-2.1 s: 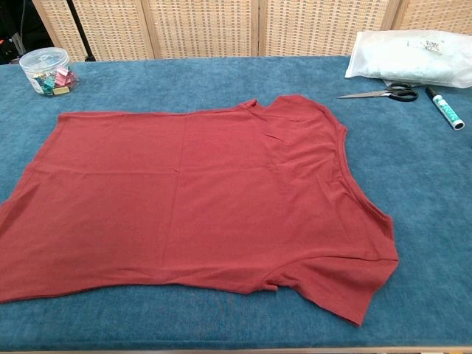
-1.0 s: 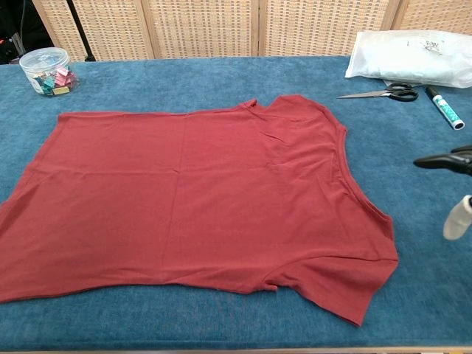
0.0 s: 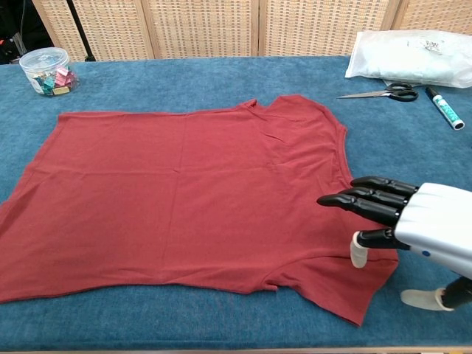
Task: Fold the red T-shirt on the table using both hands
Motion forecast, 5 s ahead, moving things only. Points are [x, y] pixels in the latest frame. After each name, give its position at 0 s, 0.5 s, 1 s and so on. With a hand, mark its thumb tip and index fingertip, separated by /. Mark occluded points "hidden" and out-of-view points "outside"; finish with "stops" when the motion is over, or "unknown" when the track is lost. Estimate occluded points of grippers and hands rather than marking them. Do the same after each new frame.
right robot hand: [403, 296]/[358, 265] [382, 283]/[362, 273] [370, 267]/[355, 269] [368, 262]/[354, 266] [369, 257]/[355, 263] [371, 255]/[357, 260] [373, 254]/[359, 258] [375, 254]/[360, 258] [375, 254]/[361, 258] [377, 254]/[362, 258] [380, 257]/[365, 260]

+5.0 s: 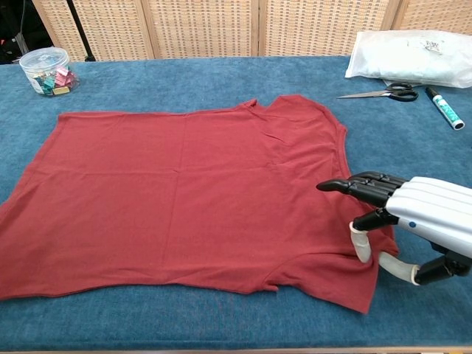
red T-shirt: [199, 203] [200, 212] [202, 244] [206, 261] [206, 255] [202, 222] [192, 188] [187, 177] stops
left robot hand: outside outside outside outside outside outside [0, 115]/[2, 102] [17, 129]/[22, 114] [26, 142]/[42, 105] [9, 148]/[33, 85] [0, 159]/[16, 97]
right robot hand: [380, 257]/[365, 260] [398, 292]/[383, 297] [435, 343]/[417, 344] [468, 353]/[454, 353] [457, 310]/[444, 312] [402, 189]/[384, 191] [357, 123]/[345, 122] [343, 123]/[330, 118] [345, 130]/[325, 96] [378, 127]/[349, 55] [417, 125]/[381, 44]

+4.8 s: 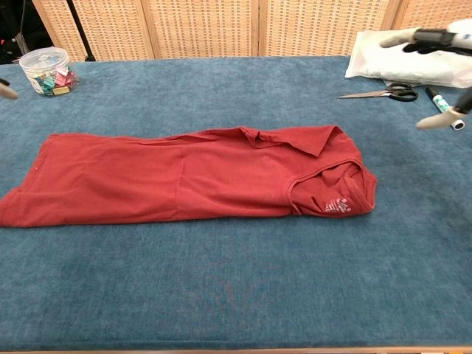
red T-shirt: [187, 177] [187, 177] [187, 177] [187, 177] [187, 177] [187, 177] [187, 177] [186, 175] [154, 168] [92, 158] [62, 154]
left robot hand: [0, 159]/[16, 97] outside [0, 168]/[15, 124] [16, 143]/[43, 106] [40, 138]/[55, 117] [54, 150]/[64, 135] [54, 151]/[60, 138] [51, 146]/[56, 133] [20, 134]/[25, 121] outside outside

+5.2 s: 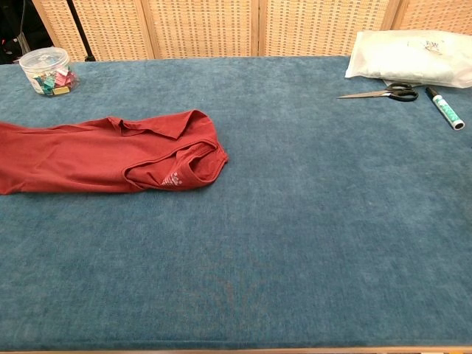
red T-shirt: [62, 154] [75, 150] [93, 147] [117, 150] [128, 150] [132, 153] stops
left robot hand: outside outside [58, 74]/[66, 59] [124, 83]/[132, 70] [161, 101]/[168, 89] [187, 118]/[199, 73] [129, 95]/[141, 37] [86, 103]/[103, 57] [82, 118]/[101, 84] [96, 118]/[114, 92] [102, 117]/[123, 95]

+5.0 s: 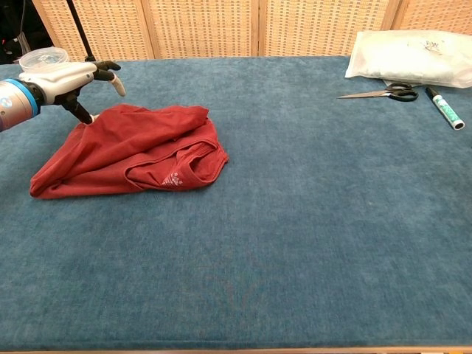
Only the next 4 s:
left robot hand: [103, 117]/[123, 95] [108, 113]/[123, 102] [108, 108]/[117, 100] [108, 91]/[119, 85] [124, 91]/[137, 87] [148, 116]/[164, 115] [156, 141]/[177, 144] [158, 162]/[182, 161] [160, 153]/[210, 93]

